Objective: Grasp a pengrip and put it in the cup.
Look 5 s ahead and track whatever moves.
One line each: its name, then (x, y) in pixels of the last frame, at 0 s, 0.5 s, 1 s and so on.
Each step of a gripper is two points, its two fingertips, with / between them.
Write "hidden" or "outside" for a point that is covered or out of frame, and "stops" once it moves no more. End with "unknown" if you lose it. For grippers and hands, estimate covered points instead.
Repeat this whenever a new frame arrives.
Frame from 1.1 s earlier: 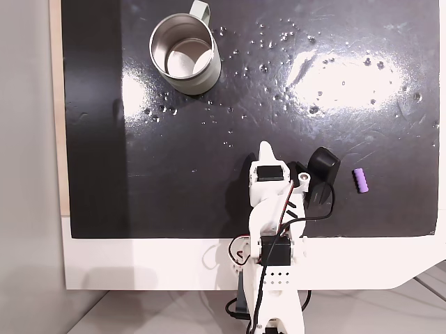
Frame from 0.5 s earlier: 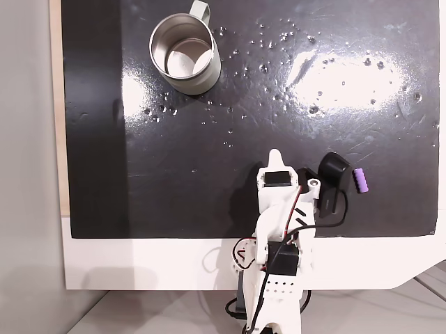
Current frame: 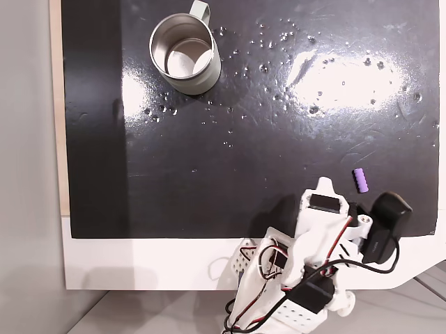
purple pen grip: (360, 180) (360, 180) (360, 180) (360, 180) (360, 180) (360, 180) (360, 181) (367, 176) (372, 153) (364, 129) hidden
gripper: (326, 187)/(326, 187) (355, 206)/(356, 206) (359, 202)/(368, 192) (364, 189)/(389, 166) (362, 191)/(383, 171) (359, 189)/(375, 173) (355, 187)/(363, 178) (359, 186)/(359, 185) (380, 157)/(380, 156) (334, 121)/(334, 120) (253, 104)/(253, 103)

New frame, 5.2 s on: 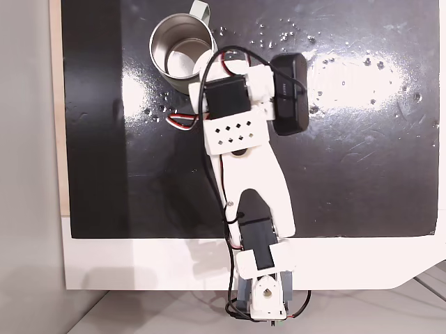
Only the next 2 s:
gripper: (227, 102)/(227, 101) (216, 82)/(216, 81) (185, 59)/(185, 59) (165, 42)/(165, 41) (176, 36)/outside

